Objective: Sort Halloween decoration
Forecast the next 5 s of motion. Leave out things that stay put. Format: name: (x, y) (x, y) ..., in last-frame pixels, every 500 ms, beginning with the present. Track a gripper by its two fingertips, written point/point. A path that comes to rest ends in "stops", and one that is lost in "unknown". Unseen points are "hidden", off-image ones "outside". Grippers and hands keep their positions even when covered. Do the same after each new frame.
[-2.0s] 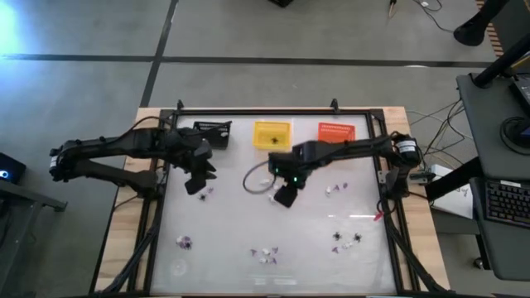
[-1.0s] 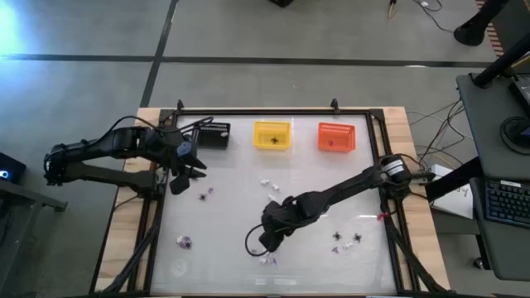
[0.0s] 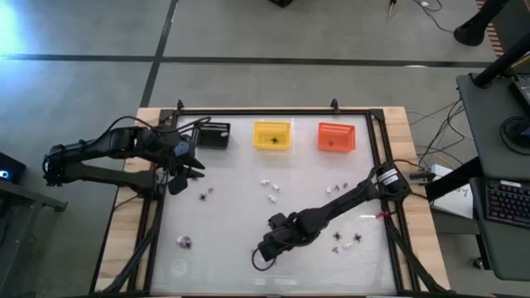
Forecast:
robot's left gripper: (204, 170)/(204, 176) (204, 170)/(204, 176) (204, 170)/(203, 176) (203, 170)/(203, 176) (201, 170)/(201, 176) (199, 169)/(199, 175) (199, 166)/(199, 172) (197, 158)/(198, 164) (195, 148)/(197, 153) (192, 142)/(195, 147) (190, 139)/(193, 144)
robot's right gripper: (273, 248)/(278, 245) (274, 249)/(279, 247) (271, 251)/(277, 249) (275, 249)/(277, 248) (276, 246)/(276, 246) (289, 228)/(289, 228) (307, 201)/(307, 201) (311, 170)/(311, 170) (322, 144)/(322, 144) (330, 136)/(330, 136) (331, 134)/(331, 134)

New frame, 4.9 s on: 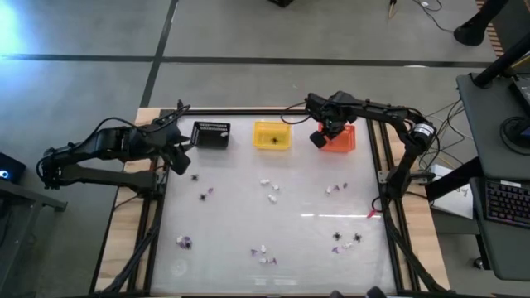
robot's left gripper: (190, 139)/(193, 144) (189, 140)/(193, 145) (186, 146)/(190, 151) (192, 165)/(196, 169) (197, 173)/(200, 177) (193, 205)/(195, 210) (181, 231)/(182, 238) (184, 233)/(184, 240) (185, 233)/(186, 239) (186, 235)/(187, 239) (185, 238)/(185, 243)
robot's right gripper: (331, 135)/(331, 135) (327, 133)/(329, 132) (327, 134)/(329, 132) (327, 134)/(329, 132) (327, 134)/(330, 132) (334, 137)/(336, 136) (331, 137)/(334, 136) (328, 145)/(331, 144) stops

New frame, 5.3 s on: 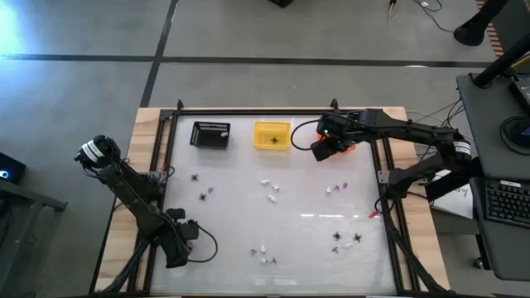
robot's left gripper: (185, 240)/(185, 244) (188, 245)/(188, 249) (190, 243)/(189, 248) (192, 244)/(191, 249) (192, 243)/(191, 248) (191, 244)/(191, 248) (191, 246)/(191, 246) (192, 246)/(192, 246) (193, 245)/(193, 245) (194, 234)/(194, 235) (199, 222)/(199, 222)
robot's right gripper: (326, 148)/(329, 147) (326, 148)/(329, 147) (326, 148)/(329, 147) (326, 148)/(329, 146) (326, 148)/(329, 146) (326, 148)/(329, 146) (326, 148)/(329, 146) (326, 148)/(329, 146) (326, 148)/(329, 147) (324, 155)/(327, 153) (297, 172)/(299, 169)

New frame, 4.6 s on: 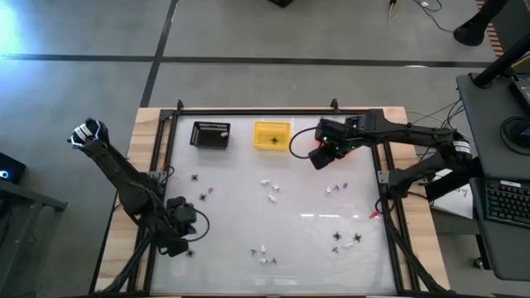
robot's left gripper: (195, 232)/(195, 232) (200, 219)/(200, 219) (201, 213)/(201, 213) (201, 209)/(201, 209) (204, 209)/(204, 209) stops
robot's right gripper: (322, 157)/(324, 155) (291, 178)/(294, 175) (271, 193)/(274, 191) (239, 204)/(241, 197) (218, 209)/(219, 200) (206, 217)/(206, 208) (205, 216)/(206, 207) (206, 215)/(206, 206) (207, 212)/(207, 210) stops

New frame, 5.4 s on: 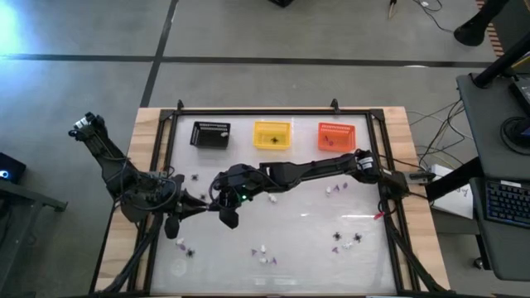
robot's left gripper: (206, 205)/(206, 209) (205, 203)/(205, 208) (204, 198)/(204, 203) (199, 174)/(200, 179) (194, 161)/(196, 165) (191, 154)/(193, 157) (189, 151)/(191, 154) (189, 150)/(191, 154) (190, 150)/(193, 154) (200, 161)/(203, 165) (212, 178)/(214, 183)
robot's right gripper: (209, 208)/(209, 208) (217, 204)/(217, 204) (249, 180)/(249, 180) (269, 162)/(269, 162) (287, 141)/(287, 141) (312, 132)/(312, 132) (333, 134)/(333, 134) (332, 138)/(332, 138) (332, 137)/(334, 135) (327, 142)/(330, 140) (318, 136)/(321, 134)

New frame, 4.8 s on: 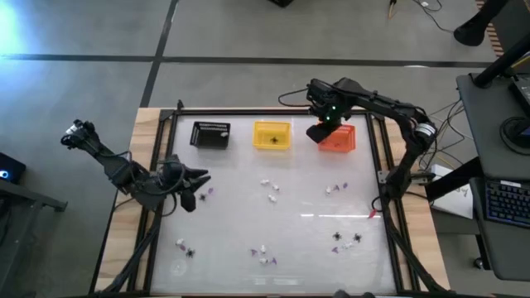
robot's left gripper: (209, 173)/(211, 177) (216, 190)/(217, 196) (227, 200)/(227, 206) (235, 191)/(235, 196) (246, 174)/(246, 179) (259, 169)/(258, 175) (263, 179)/(262, 184) (267, 186)/(265, 191) (268, 191)/(267, 195) (273, 193)/(271, 198) (273, 195)/(272, 198)
robot's right gripper: (321, 137)/(324, 135) (317, 140)/(320, 137) (314, 154)/(317, 152) (312, 163)/(315, 160) (312, 160)/(315, 157) (318, 152)/(322, 149) (323, 146)/(327, 143) stops

